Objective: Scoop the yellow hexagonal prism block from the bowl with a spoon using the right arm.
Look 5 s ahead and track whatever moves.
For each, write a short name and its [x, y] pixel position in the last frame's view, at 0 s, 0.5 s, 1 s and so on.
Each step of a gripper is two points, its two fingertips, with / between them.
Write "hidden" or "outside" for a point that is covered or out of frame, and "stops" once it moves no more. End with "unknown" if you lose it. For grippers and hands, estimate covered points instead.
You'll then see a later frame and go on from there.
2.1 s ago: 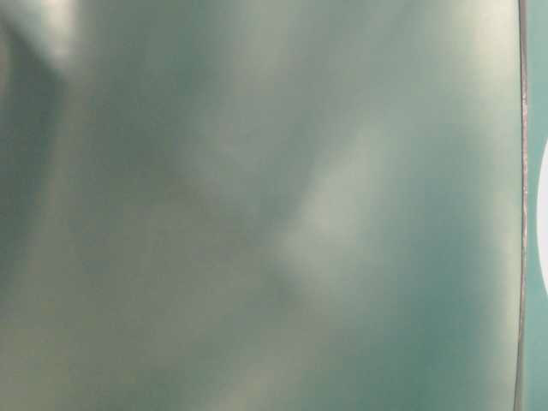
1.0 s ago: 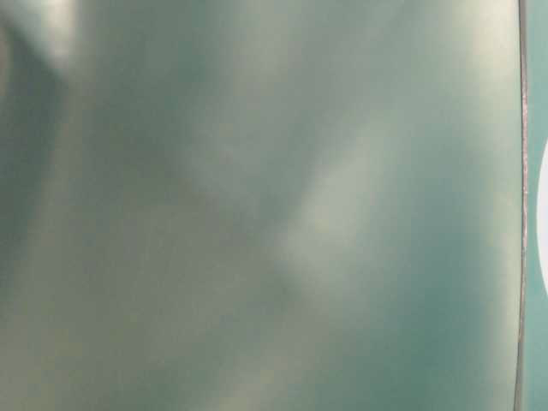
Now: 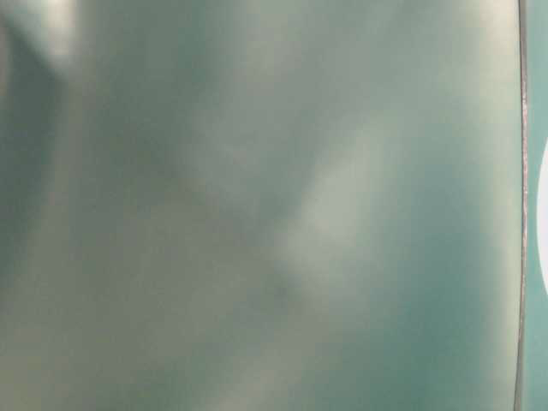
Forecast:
red plastic spoon: hidden hidden hidden hidden hidden hidden hidden hidden [471, 75] [469, 87] [476, 95]
robot's right gripper: outside outside outside outside outside outside outside outside [413, 38]/[418, 53] [409, 72]/[418, 82] [429, 91]/[433, 95]

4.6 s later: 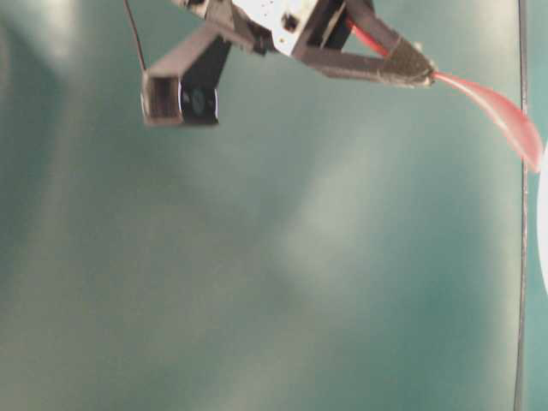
red plastic spoon: [469, 89] [477, 96] [514, 97] [541, 110] [546, 138] [546, 171] [546, 195] [546, 195] [545, 195] [544, 200] [544, 212]
robot's right gripper: [414, 77]/[422, 85] [429, 96]/[433, 100] [472, 92]/[470, 96] [520, 117]/[512, 118] [546, 153]/[536, 151] [540, 196]/[528, 190] [532, 213]/[520, 205] [532, 214]/[520, 206] [535, 208]/[523, 201] [519, 213]/[508, 205] [515, 218]/[504, 209]

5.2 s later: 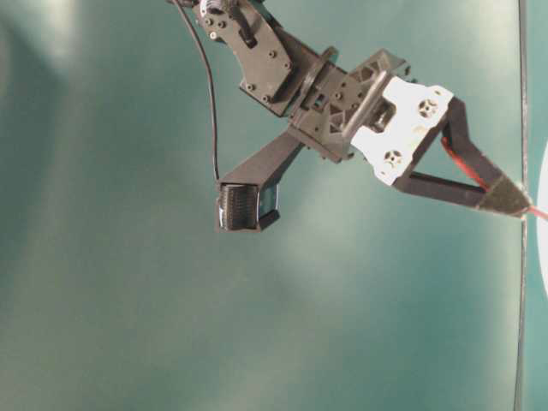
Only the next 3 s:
red plastic spoon: [544, 215] [543, 223] [533, 236] [482, 240] [353, 221] [258, 157] [279, 161]
yellow hexagonal prism block: hidden hidden hidden [515, 322] [369, 295] [260, 206] [282, 211]
robot's right gripper: [514, 219]/[503, 210] [509, 224]/[499, 215] [489, 230]/[481, 220] [446, 233]/[442, 224] [316, 202]/[322, 200] [220, 106]/[234, 116] [242, 114]/[252, 124]

